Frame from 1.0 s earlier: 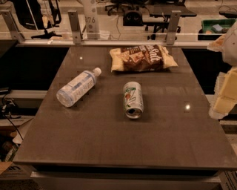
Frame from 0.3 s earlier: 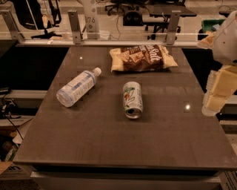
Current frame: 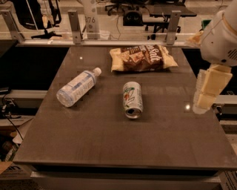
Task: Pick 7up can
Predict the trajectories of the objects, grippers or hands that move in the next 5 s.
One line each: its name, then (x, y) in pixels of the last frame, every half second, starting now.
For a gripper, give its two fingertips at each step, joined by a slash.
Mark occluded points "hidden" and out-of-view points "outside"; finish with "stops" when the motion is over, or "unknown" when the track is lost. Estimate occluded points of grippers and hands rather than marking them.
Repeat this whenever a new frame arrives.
robot gripper: (185, 42)/(198, 113) (164, 41)/(184, 110) (143, 40)/(169, 106) (124, 39)/(154, 101) (112, 46)/(149, 101) (107, 62)/(154, 108) (101, 78)/(157, 113) (98, 91)/(158, 114) (97, 98)/(158, 112) (97, 98)/(158, 108) (99, 99)/(158, 106)

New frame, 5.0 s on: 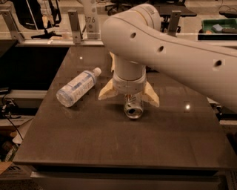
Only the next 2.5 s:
silver and green 7up can: (133, 100) (133, 100) (130, 97) (131, 85) (132, 73) (133, 65)
robot gripper: (99, 99)/(158, 106) (109, 101)/(150, 106) (117, 102)/(141, 105) (118, 89)/(143, 93) (119, 77)/(144, 81) (119, 68)/(144, 73)

